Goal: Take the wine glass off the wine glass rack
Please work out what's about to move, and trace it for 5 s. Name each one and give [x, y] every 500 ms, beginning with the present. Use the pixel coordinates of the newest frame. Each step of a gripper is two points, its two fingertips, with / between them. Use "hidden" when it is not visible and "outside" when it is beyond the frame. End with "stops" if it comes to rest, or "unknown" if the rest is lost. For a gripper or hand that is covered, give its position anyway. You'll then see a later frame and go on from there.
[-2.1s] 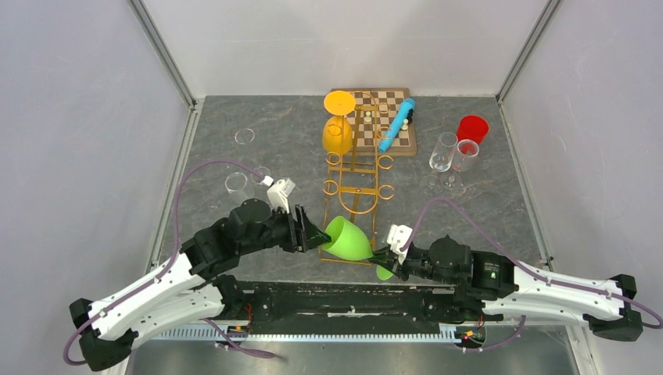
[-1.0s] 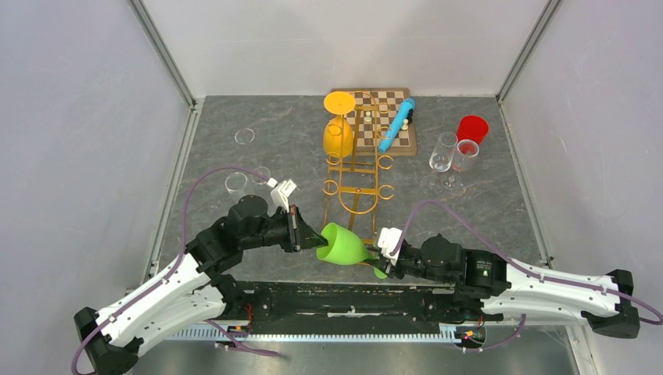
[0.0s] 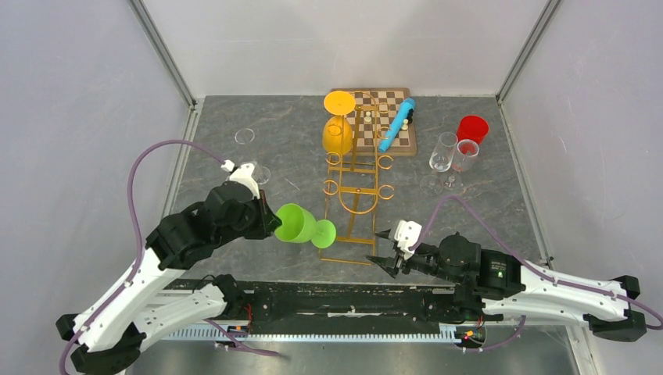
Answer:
green wine glass: [304, 226] [294, 202] [287, 185] [279, 173] [276, 175] [274, 179] stops
robot's left gripper: [280, 221]/[280, 221] [277, 199]/[277, 199] [264, 176]/[264, 176] [260, 169]/[260, 169] [258, 169]/[258, 169] [257, 172]/[257, 172] [251, 173]/[261, 171] [246, 164]/[261, 161] [270, 138]/[283, 133] [299, 107]/[307, 101] [312, 100]/[317, 93]
robot's right gripper: [366, 255]/[374, 234] [368, 258]/[376, 237] [366, 263]/[373, 242] [363, 267]/[370, 246] [363, 268]/[370, 246] [363, 269]/[370, 246] [364, 269]/[372, 246] [365, 266]/[375, 242] stops

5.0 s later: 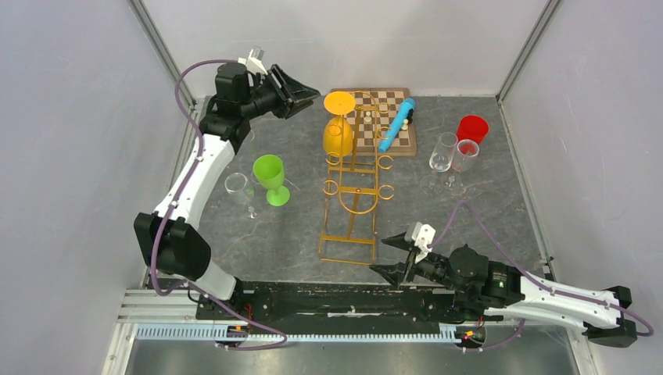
orange wine glass: [338, 125] [338, 125] [338, 125] [336, 118] [335, 114] [322, 114] [307, 113] [295, 136] [293, 184] [300, 226] [316, 256]
robot's left gripper: [313, 101]/[318, 93] [326, 103]/[330, 97] [329, 100]/[329, 100] [329, 97]/[329, 97] [328, 91]/[328, 91] [316, 93]/[316, 93] [302, 92]/[302, 92] [292, 117]/[292, 117] [288, 176]/[288, 176] [294, 219]/[294, 219] [315, 252]/[315, 252]
robot's right gripper: [369, 265]/[380, 241] [370, 264]/[381, 240] [371, 264]/[382, 240] [371, 265]/[382, 241] [371, 265]/[382, 241] [371, 265]/[382, 241] [371, 262]/[386, 238] [374, 256]/[392, 232] [374, 252]/[394, 231] [373, 248]/[395, 230] [368, 248]/[391, 232]

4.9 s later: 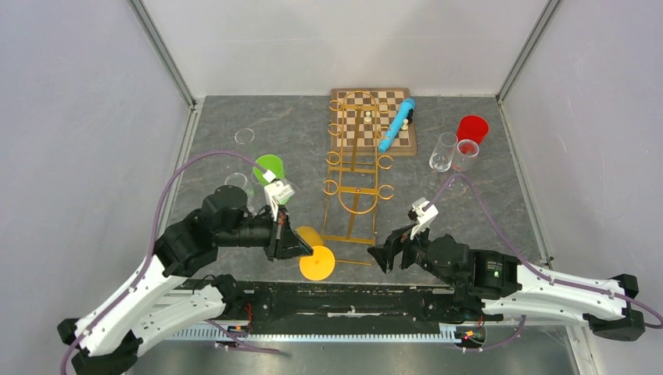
orange wine glass: [314, 254] [328, 271] [342, 263] [353, 260] [355, 259] [350, 257] [349, 260] [351, 262] [352, 262] [350, 258] [351, 253]
robot's left gripper: [313, 250]/[313, 250] [334, 273]/[334, 273] [358, 287]/[358, 287] [371, 294]/[371, 294] [376, 295]/[376, 295] [375, 291]/[375, 291] [370, 285]/[377, 300] [361, 279]/[372, 300] [351, 262]/[362, 281] [331, 238]/[344, 251] [315, 225]/[329, 231]
robot's right gripper: [368, 247]/[391, 232] [365, 247]/[388, 234] [361, 256]/[380, 243] [356, 272]/[371, 257] [356, 282]/[365, 271] [355, 277]/[356, 276] [359, 283]/[359, 283] [363, 281]/[364, 280] [363, 271]/[364, 270] [364, 265]/[364, 264] [370, 256]/[370, 255]

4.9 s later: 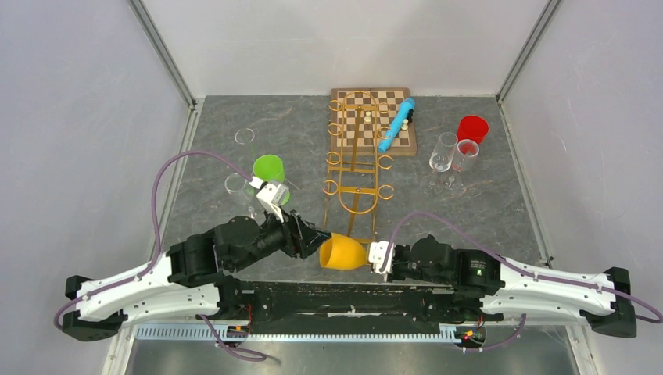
orange wine glass: [350, 255] [356, 244] [354, 239] [349, 240] [346, 240] [336, 242] [318, 240] [286, 228] [276, 218] [271, 208] [271, 204]
robot's left gripper: [316, 225]/[330, 232] [312, 227]/[324, 230] [315, 235]/[325, 235] [319, 235]/[324, 235] [323, 235]/[323, 235] [316, 238]/[316, 238] [296, 238]/[296, 238] [267, 229]/[267, 229] [259, 217]/[259, 217] [251, 205]/[251, 205] [252, 202]/[252, 202]
robot's right gripper: [369, 258]/[369, 257] [374, 248]/[374, 246] [371, 243]/[371, 242] [365, 243]/[366, 242] [363, 244]/[364, 243] [365, 249]/[370, 231] [373, 246]/[380, 226] [376, 248]/[385, 228] [371, 249]/[379, 229] [363, 253]/[372, 233] [361, 255]/[369, 235]

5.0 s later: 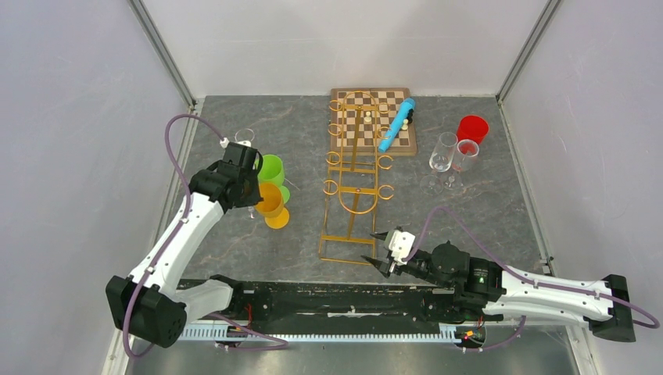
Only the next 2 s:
robot's left gripper: [253, 200]/[253, 200] [250, 199]/[259, 197] [244, 188]/[263, 185] [250, 182]/[272, 180] [270, 182]/[289, 183]
robot's right gripper: [361, 255]/[369, 235] [360, 255]/[369, 235] [359, 253]/[370, 230] [362, 252]/[379, 220] [374, 242]/[397, 215]

